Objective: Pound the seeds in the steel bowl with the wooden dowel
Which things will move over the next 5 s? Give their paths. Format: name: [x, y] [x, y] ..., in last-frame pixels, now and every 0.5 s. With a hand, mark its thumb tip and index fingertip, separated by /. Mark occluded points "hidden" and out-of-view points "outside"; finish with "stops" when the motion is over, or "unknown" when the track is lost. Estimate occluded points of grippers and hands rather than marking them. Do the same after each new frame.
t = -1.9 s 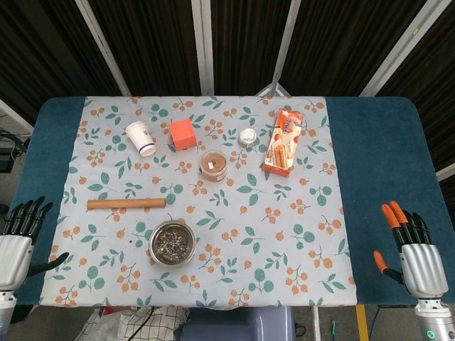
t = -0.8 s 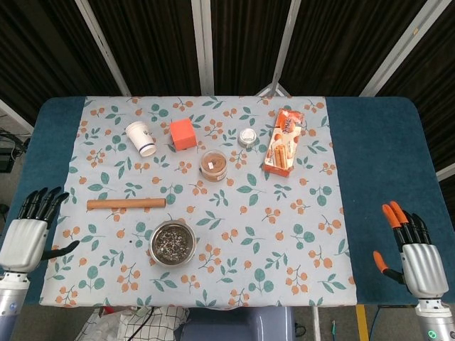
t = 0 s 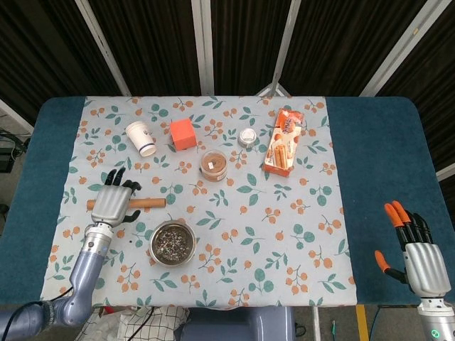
wooden dowel: [127, 204] [127, 204] [127, 204] [131, 220] [134, 220] [152, 221] [168, 228] [177, 230] [182, 231] [180, 236] [178, 237]
left robot hand: [139, 211]/[140, 188] [152, 210]/[152, 192] [155, 212]/[154, 195] [160, 212]/[156, 198] [162, 204]/[154, 193] [175, 210]/[166, 197] [187, 224]/[178, 211] [192, 231]/[183, 218] [198, 227]/[190, 215] [196, 236]/[187, 224] [193, 237]/[184, 225]

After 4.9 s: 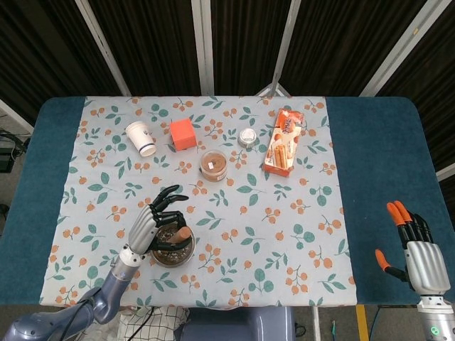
wooden dowel: [177, 239] [182, 232] [181, 236] [177, 237] [179, 236] [178, 235] [177, 234] [175, 230] [138, 206] [123, 203] [120, 201]
left robot hand: [191, 239]/[183, 227] [198, 231]/[189, 219] [198, 235]/[190, 223] [193, 237]/[183, 224] [195, 236]/[186, 224] [194, 235]/[185, 223] [194, 233]/[184, 222] [195, 229]/[185, 218] [169, 206]/[164, 194] [157, 202]/[154, 190] [151, 202]/[151, 190]

